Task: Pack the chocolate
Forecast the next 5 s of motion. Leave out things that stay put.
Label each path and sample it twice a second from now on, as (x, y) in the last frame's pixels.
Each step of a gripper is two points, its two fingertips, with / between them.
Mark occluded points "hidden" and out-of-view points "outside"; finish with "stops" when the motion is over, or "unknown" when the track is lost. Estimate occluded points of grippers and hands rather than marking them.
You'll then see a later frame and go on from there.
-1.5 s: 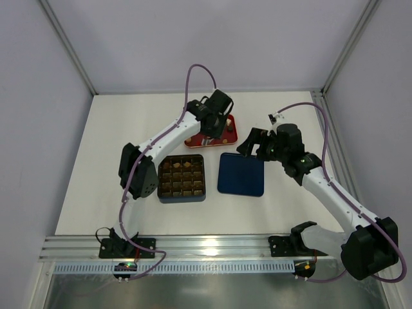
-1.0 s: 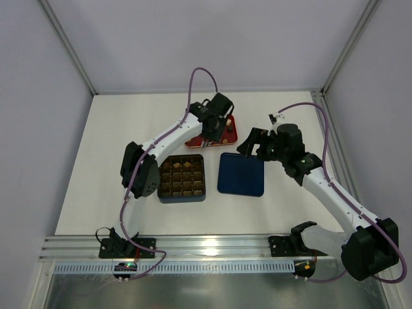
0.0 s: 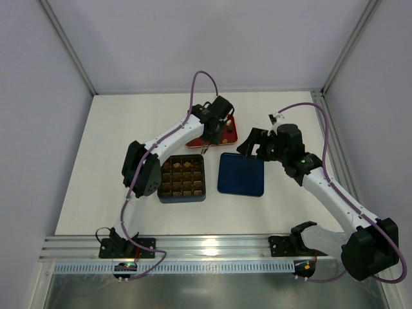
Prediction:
metal tongs: (212, 136) (212, 136) (212, 136) (210, 131) (202, 135) (190, 154) (185, 167) (186, 168) (188, 165) (199, 143) (210, 128)
dark chocolate piece: hidden hidden hidden hidden hidden (199, 152) (199, 154) (199, 158) (197, 164) stops
robot's left gripper: (208, 141)/(214, 143) (207, 141)/(214, 144) (208, 142)/(213, 144) (208, 138)/(212, 140) (201, 138)/(206, 139) (183, 156)/(188, 158) (182, 169)/(187, 170) (182, 170)/(188, 172) (180, 169)/(188, 172) (194, 141)/(205, 144) (204, 134)/(214, 136)

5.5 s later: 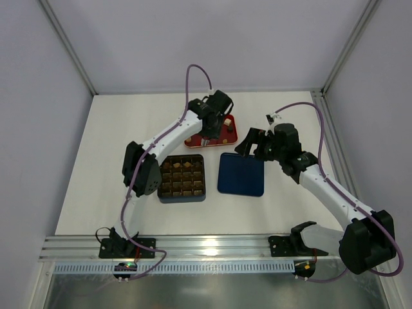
metal tongs: (209, 129) (210, 134) (209, 140) (209, 139) (208, 139) (206, 132) (203, 130) (203, 132) (203, 134) (202, 134) (203, 130)
robot's left gripper: (204, 136)/(213, 138) (204, 139)/(212, 141) (202, 143)/(210, 145) (203, 143)/(210, 145) (202, 143)/(209, 145) (200, 139)/(206, 141) (196, 137)/(205, 140) (196, 141)/(205, 144) (197, 143)/(204, 145) (197, 144)/(204, 146) (199, 140)/(204, 142)

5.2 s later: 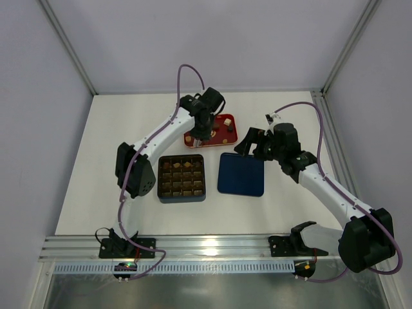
metal tongs: (203, 128) (197, 128) (183, 143) (163, 167) (152, 184) (154, 185) (156, 183) (163, 170) (182, 143) (201, 129) (207, 125)
cream chocolate piece: hidden hidden hidden (165, 165) (162, 170) (163, 173) (164, 173) stops
robot's left gripper: (199, 139)/(204, 140) (196, 138)/(201, 139) (178, 147)/(184, 148) (154, 174)/(160, 175) (149, 186)/(155, 186) (149, 189)/(155, 189) (150, 186)/(158, 186) (151, 179)/(160, 179) (187, 137)/(197, 138) (202, 132)/(212, 134) (202, 133)/(211, 134)

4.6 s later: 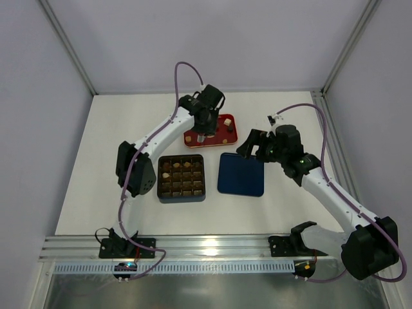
metal tongs: (207, 125) (207, 125) (205, 123) (204, 124) (205, 125) (205, 126) (205, 127) (204, 130) (197, 131) (190, 132) (177, 150)
robot's left gripper: (201, 132)/(211, 134) (202, 133)/(210, 134) (199, 131)/(207, 132) (199, 130)/(207, 131) (198, 130)/(206, 131) (199, 132)/(206, 133) (199, 132)/(206, 133) (199, 135)/(204, 136) (198, 133)/(202, 133) (190, 131)/(195, 132) (170, 153)/(175, 153)

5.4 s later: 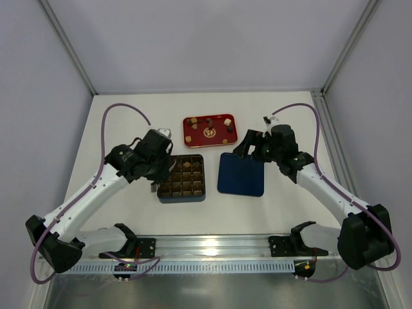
metal tongs: (164, 174) (166, 180) (165, 180) (187, 148) (208, 125) (209, 124) (210, 126) (205, 127) (191, 133) (175, 165) (174, 176)
brown chocolate piece: (174, 162) (175, 170) (176, 174) (176, 175) (176, 175) (176, 175) (176, 175) (176, 175) (176, 175) (176, 175) hidden
brown chocolate piece: (210, 124) (210, 124) (210, 124) (210, 124) hidden hidden hidden hidden (201, 119) (187, 152) (184, 165)
robot's left gripper: (163, 176)/(168, 176) (163, 183)/(168, 183) (158, 182)/(169, 183) (182, 147)/(192, 148) (204, 126)/(212, 128) (203, 130)/(210, 132) (204, 132)/(209, 133) (204, 131)/(209, 132) (188, 136)/(193, 137) (171, 168)/(176, 169) (172, 179)/(177, 180)

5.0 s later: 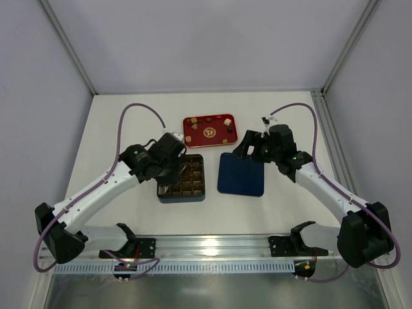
metal tongs: (174, 176) (175, 177) (175, 176) (174, 173) (141, 119) (124, 126) (125, 131) (127, 136) stops
brown chocolate piece: (184, 165) (185, 166) (186, 171) (186, 174) stops
robot's left gripper: (172, 179)/(177, 180) (172, 180)/(177, 181) (171, 179)/(178, 181) (170, 176)/(178, 177) (142, 126)/(150, 124) (124, 136)/(132, 132) (126, 146)/(138, 142) (122, 146)/(139, 139) (131, 122)/(150, 115) (183, 144)/(201, 143) (201, 154)/(219, 154)
robot's right gripper: (234, 152)/(251, 154) (234, 152)/(251, 154) (234, 152)/(251, 154) (234, 152)/(250, 154) (233, 152)/(250, 155) (235, 152)/(252, 154) (235, 153)/(252, 154) (237, 156)/(254, 157) (252, 160)/(267, 164) (260, 174)/(268, 177) (263, 172)/(263, 172)

